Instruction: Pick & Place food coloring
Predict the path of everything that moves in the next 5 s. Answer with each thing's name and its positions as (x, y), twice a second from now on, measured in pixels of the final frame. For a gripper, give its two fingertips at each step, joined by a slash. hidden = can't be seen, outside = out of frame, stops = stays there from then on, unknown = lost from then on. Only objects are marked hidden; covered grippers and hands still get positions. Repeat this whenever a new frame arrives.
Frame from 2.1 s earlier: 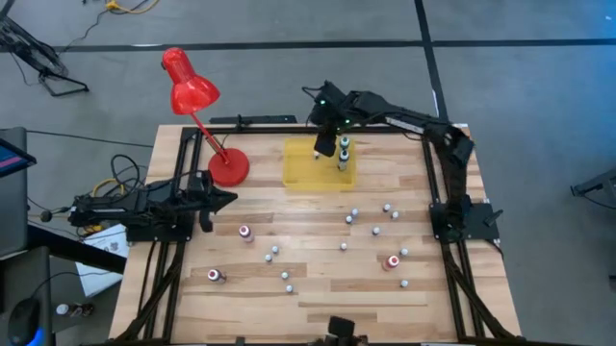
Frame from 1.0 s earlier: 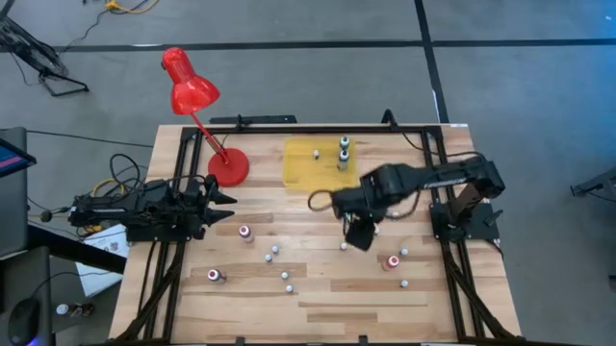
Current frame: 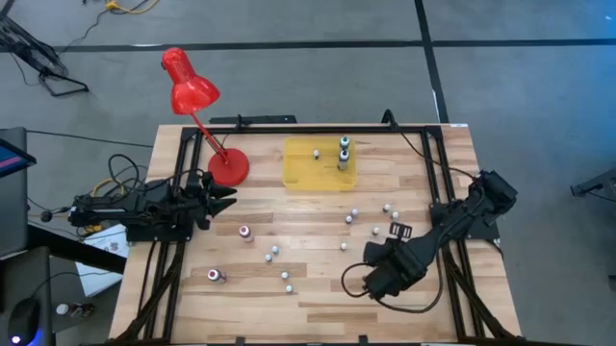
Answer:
large red food coloring bottle: hidden (391, 262) hidden hidden hidden hidden hidden hidden (363, 251) (350, 215) (342, 187)
robot's right gripper: (387, 259)/(389, 251) (386, 244)/(389, 237) (383, 262)/(389, 254) (385, 266)/(393, 255) (394, 272)/(401, 262) (396, 272)/(402, 264) (399, 272)/(403, 266) (399, 272)/(402, 267) (378, 261)/(379, 255) (355, 215)/(359, 211) (349, 183)/(353, 179)

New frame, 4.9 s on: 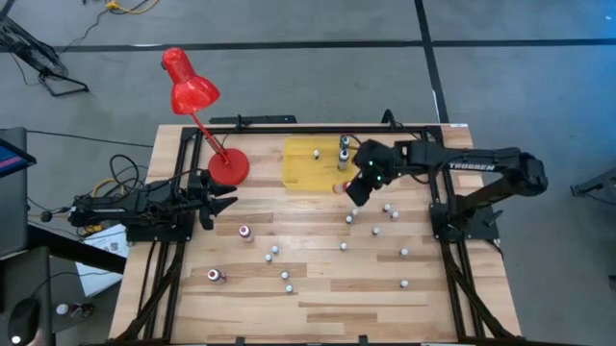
large red food coloring bottle: (342, 187) hidden hidden hidden hidden hidden (348, 173) hidden (348, 173) hidden hidden
robot's left gripper: (237, 189)/(238, 198) (237, 189)/(238, 198) (237, 190)/(238, 199) (237, 189)/(238, 199) (237, 189)/(238, 199) (237, 189)/(238, 199) (237, 189)/(238, 199) (237, 190)/(239, 200) (235, 188)/(237, 197) (237, 199)/(237, 209) (248, 210)/(246, 224)
robot's right gripper: (350, 189)/(354, 185) (349, 178)/(354, 174) (349, 178)/(353, 174) (346, 177)/(350, 173) (346, 176)/(352, 169) (350, 174)/(356, 165) (318, 178)/(322, 170) (271, 198)/(270, 184) (251, 210)/(252, 194) (278, 203)/(280, 186) (317, 185)/(322, 167)

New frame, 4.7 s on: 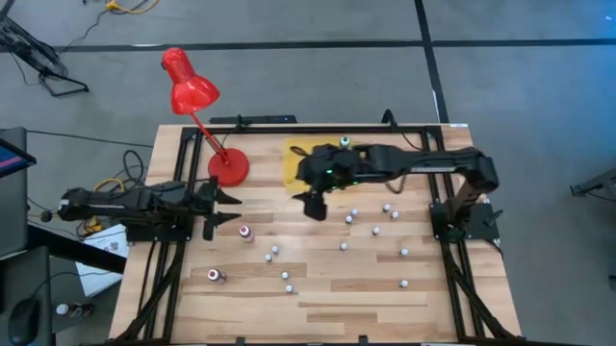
large pink food coloring bottle: (246, 234) (246, 234) (246, 234) (259, 223) (280, 205) (300, 186) (324, 158) (328, 151) stops
robot's left gripper: (243, 204)/(242, 215) (250, 213)/(248, 227) (249, 223)/(248, 237) (250, 227)/(249, 233) (262, 214)/(261, 221) (305, 180)/(305, 188) (330, 153)/(331, 159) (330, 142)/(332, 148) stops
robot's right gripper: (294, 196)/(297, 178) (324, 186)/(330, 168) (326, 191)/(333, 173) (326, 189)/(334, 172) (343, 184)/(349, 167) (359, 162)/(367, 148) (369, 147)/(375, 135) (372, 143)/(379, 133) (368, 142)/(375, 131) stops

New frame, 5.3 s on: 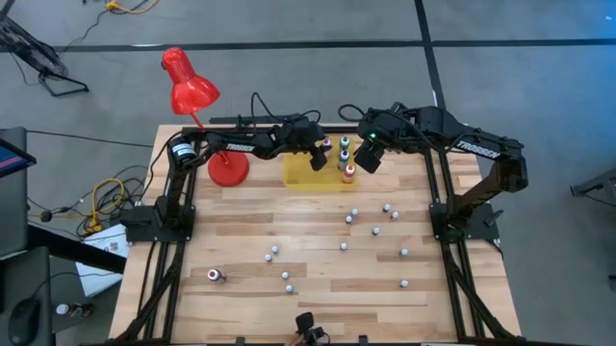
robot's left gripper: (329, 138)/(333, 147) (334, 135)/(337, 145) (303, 187)/(298, 194) (261, 230)/(259, 240) (242, 240)/(242, 253) (250, 249)/(248, 263) (250, 243)/(249, 258) (252, 236)/(252, 251) stops
robot's right gripper: (366, 140)/(373, 131) (366, 140)/(373, 130) (362, 159)/(368, 150) (356, 180)/(361, 170) (349, 223)/(351, 212) (338, 247)/(337, 239) (339, 248)/(337, 240) (338, 250)/(338, 242) (340, 252)/(341, 242) stops

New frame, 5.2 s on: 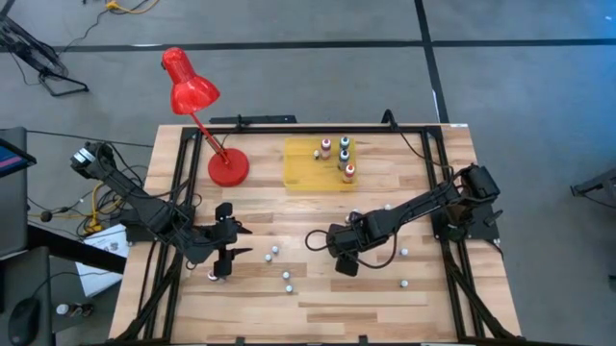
robot's left gripper: (253, 234)/(252, 249) (253, 234)/(252, 249) (253, 234)/(252, 249) (253, 234)/(253, 249) (253, 229)/(254, 243) (252, 226)/(253, 241) (250, 224)/(252, 238) (250, 222)/(251, 236) (249, 221)/(251, 236) (264, 218)/(267, 232) (293, 215)/(293, 228)
robot's right gripper: (342, 251)/(344, 244) (342, 249)/(342, 248) (342, 250)/(342, 249) (341, 248)/(341, 248) (319, 223)/(319, 223) (314, 210)/(314, 209) (309, 219)/(314, 210) (310, 215)/(315, 206) (312, 214)/(315, 208) (335, 210)/(338, 202) (350, 206)/(352, 198)

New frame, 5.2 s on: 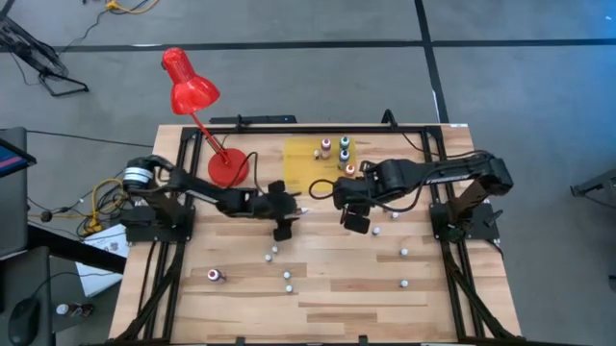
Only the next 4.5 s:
small white-capped food coloring bottle: (301, 211) (301, 212) (298, 222) (289, 218) (283, 220) (282, 220) (282, 218) (282, 217) (289, 213) hidden
robot's left gripper: (298, 206)/(300, 218) (300, 206)/(302, 216) (299, 221)/(299, 224) (291, 218)/(290, 222) (284, 220)/(283, 224) (285, 219)/(283, 224) (285, 217)/(284, 222) (285, 216)/(284, 221) (287, 205)/(285, 216) (284, 191)/(284, 208)
robot's right gripper: (352, 203)/(354, 195) (352, 202)/(354, 194) (349, 196)/(351, 188) (314, 209)/(314, 201) (292, 224)/(291, 214) (287, 227)/(286, 217) (285, 219)/(285, 209) (285, 218)/(285, 215) (292, 216)/(292, 213) (308, 177)/(309, 174)

